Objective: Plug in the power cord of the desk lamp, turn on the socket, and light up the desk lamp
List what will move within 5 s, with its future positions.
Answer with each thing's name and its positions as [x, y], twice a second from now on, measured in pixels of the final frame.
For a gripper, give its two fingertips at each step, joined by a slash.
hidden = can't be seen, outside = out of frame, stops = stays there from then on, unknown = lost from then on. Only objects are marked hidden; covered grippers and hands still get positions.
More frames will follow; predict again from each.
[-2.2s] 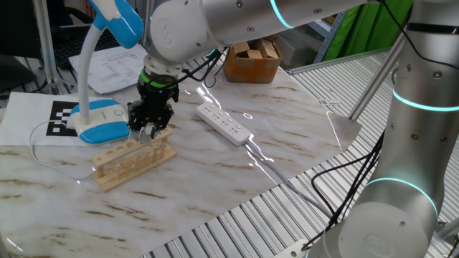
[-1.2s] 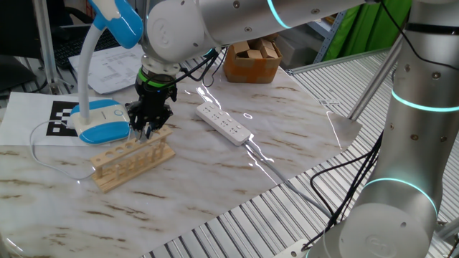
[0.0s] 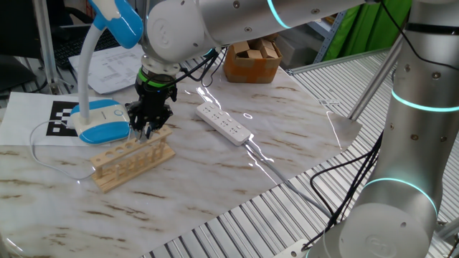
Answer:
gripper: [139, 138]/[146, 138] [137, 136]/[144, 135] [131, 132]/[146, 131] [132, 133]/[146, 131] [132, 132]/[146, 130] [133, 132]/[147, 130] [134, 135]/[147, 132] stops

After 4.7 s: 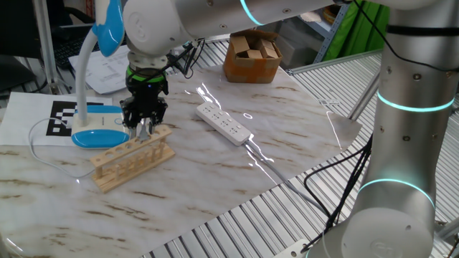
white power plug: [143, 134] [143, 134] [143, 134] [144, 134] [144, 133] [148, 129] [154, 124] [163, 117] [174, 112] [189, 109] [190, 109]
gripper: [135, 135]/[149, 133] [136, 135]/[149, 133] [139, 135]/[146, 134] [140, 135]/[146, 134] [140, 134]/[146, 133] [144, 129]/[150, 129] [149, 124]/[155, 125] [161, 114]/[167, 115] [174, 108]/[179, 109] [185, 106]/[191, 107] [188, 105]/[193, 106]

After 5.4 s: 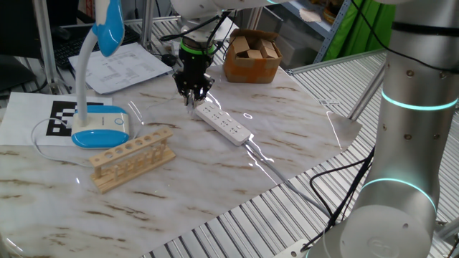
white power plug: [191, 108] [190, 108] [190, 108] [194, 104] [200, 100] [202, 99] stops
gripper: [188, 104]/[193, 106] [188, 104]/[193, 106] [189, 104]/[193, 106] [195, 97]/[199, 99] [200, 95]/[204, 97] [202, 94]/[205, 96] [201, 94]/[205, 96] [201, 94]/[205, 96] [202, 94]/[206, 96] [202, 93]/[205, 96] [205, 89]/[209, 91]

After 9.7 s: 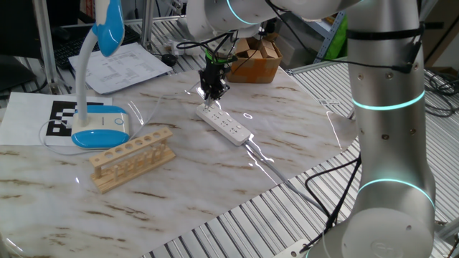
gripper: [207, 98]/[210, 101] [208, 99]/[211, 102] [208, 99]/[211, 102] [207, 101]/[210, 104] [206, 103]/[209, 106] [206, 104]/[209, 107] [205, 106]/[208, 109] [203, 106]/[208, 110] [201, 103]/[210, 112] [198, 100]/[214, 113] [201, 99]/[214, 109]

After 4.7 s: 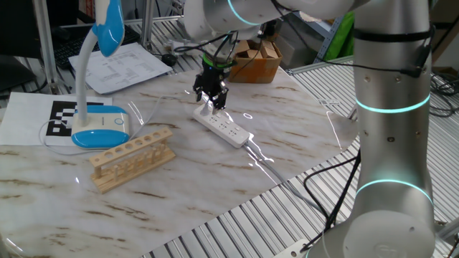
gripper: [199, 99]/[215, 111] [204, 101]/[215, 108] [214, 102]/[215, 102] [224, 103]/[224, 103] [228, 104]/[228, 104] [227, 103]/[227, 103] [227, 103]/[227, 103] [226, 102]/[226, 102] [227, 102]/[227, 102] [225, 99]/[229, 100] [222, 103]/[227, 104]

